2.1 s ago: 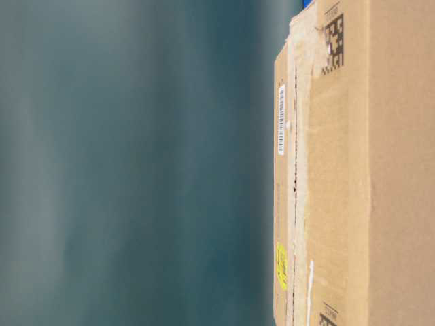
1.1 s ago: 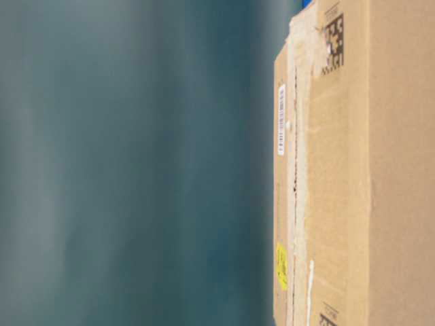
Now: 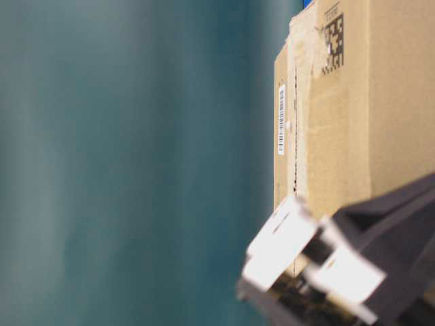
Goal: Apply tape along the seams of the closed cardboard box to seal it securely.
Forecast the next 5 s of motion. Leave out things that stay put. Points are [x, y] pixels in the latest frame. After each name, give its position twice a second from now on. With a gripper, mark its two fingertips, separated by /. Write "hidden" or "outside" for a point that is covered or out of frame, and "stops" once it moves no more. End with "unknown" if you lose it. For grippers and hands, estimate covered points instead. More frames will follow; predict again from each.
strip of brown packing tape: hidden hidden hidden hidden [209, 97] [233, 123] [263, 156] [293, 189] [293, 191] [294, 194] [294, 195]
left gripper: outside outside outside outside [124, 141]/[138, 143] [163, 164]/[176, 168] [213, 193]/[223, 199] [262, 222]/[271, 229] [266, 227]/[275, 230] [270, 229]/[277, 237] [271, 230]/[278, 238]
right gripper: outside outside outside outside outside outside outside [113, 1]/[122, 3] [144, 101]/[153, 100] [210, 183]/[220, 182] [271, 192]/[286, 194]

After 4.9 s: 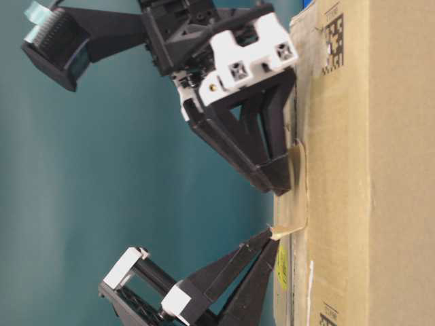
strip of brown packing tape: [293, 194] [296, 199] [296, 201] [297, 203] [297, 205] [297, 206] [298, 208] stops
left gripper: [271, 230]/[277, 238] [275, 232]/[281, 241] [258, 215]/[293, 246] [249, 210]/[293, 251] [253, 213]/[293, 258] [258, 217]/[296, 263] [261, 222]/[298, 267] [254, 230]/[293, 268] [210, 240]/[243, 265] [214, 226]/[223, 231] [277, 199]/[284, 204]
right gripper: [268, 192]/[283, 193] [283, 194]/[300, 197] [283, 195]/[300, 197] [283, 195]/[300, 197] [283, 194]/[299, 197] [283, 194]/[298, 197] [283, 192]/[298, 196] [279, 184]/[293, 186] [245, 163]/[253, 163] [218, 183]/[226, 182] [259, 206]/[270, 205]

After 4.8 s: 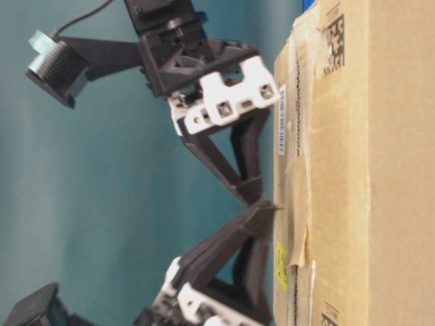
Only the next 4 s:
strip of brown packing tape: [297, 211] [302, 210] [304, 210] [304, 210] [305, 210] [307, 210] [308, 211] [306, 211] [303, 212]
left gripper: [266, 202]/[273, 206] [294, 194]/[302, 200] [294, 236]/[302, 241] [296, 226]/[305, 232] [300, 201]/[309, 207] [306, 214]/[316, 219] [310, 242]/[321, 247] outside outside
right gripper: [248, 206]/[256, 204] [277, 206]/[291, 207] [290, 185]/[299, 185] [290, 191]/[300, 192] [286, 206]/[299, 208] [294, 212]/[305, 212] [303, 179]/[312, 178] outside outside

